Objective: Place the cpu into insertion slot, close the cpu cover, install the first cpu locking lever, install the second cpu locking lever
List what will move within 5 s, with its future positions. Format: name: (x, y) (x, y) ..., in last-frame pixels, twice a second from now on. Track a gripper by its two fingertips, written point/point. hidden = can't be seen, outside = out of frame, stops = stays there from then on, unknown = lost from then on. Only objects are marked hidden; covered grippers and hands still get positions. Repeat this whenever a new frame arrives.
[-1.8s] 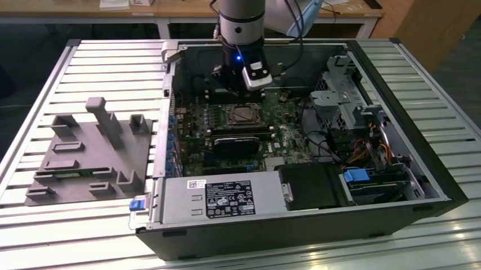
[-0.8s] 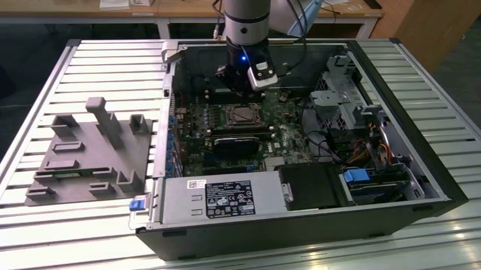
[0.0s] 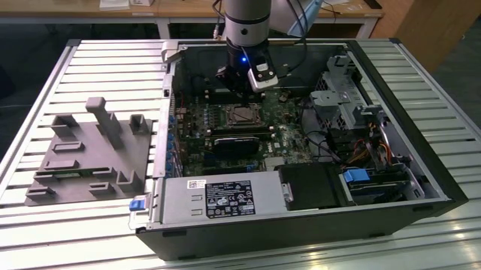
gripper: (246, 107)/(246, 107) (246, 107)/(246, 107) (246, 107)/(246, 107) (246, 107)/(246, 107) (246, 108)/(246, 108) (247, 110)/(247, 110) (247, 112)/(247, 112) (247, 113)/(247, 113) stops

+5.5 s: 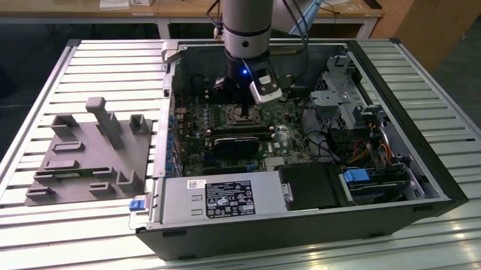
gripper: (246, 117)/(246, 117) (245, 118)/(245, 118) (243, 119)/(243, 119) (242, 119)/(242, 119) (241, 120)/(241, 120) (240, 120)/(240, 120) (239, 121)/(239, 121) (238, 122)/(238, 122) (237, 123)/(237, 123) stops

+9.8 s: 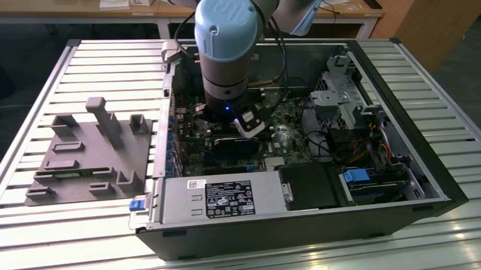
gripper: (226, 128)/(226, 128) (226, 129)/(226, 129) (226, 128)/(226, 128) (226, 125)/(226, 125) (227, 121)/(226, 121) (229, 121)/(229, 121) (236, 120)/(236, 120) (242, 120)/(242, 120) (244, 120)/(244, 120) stops

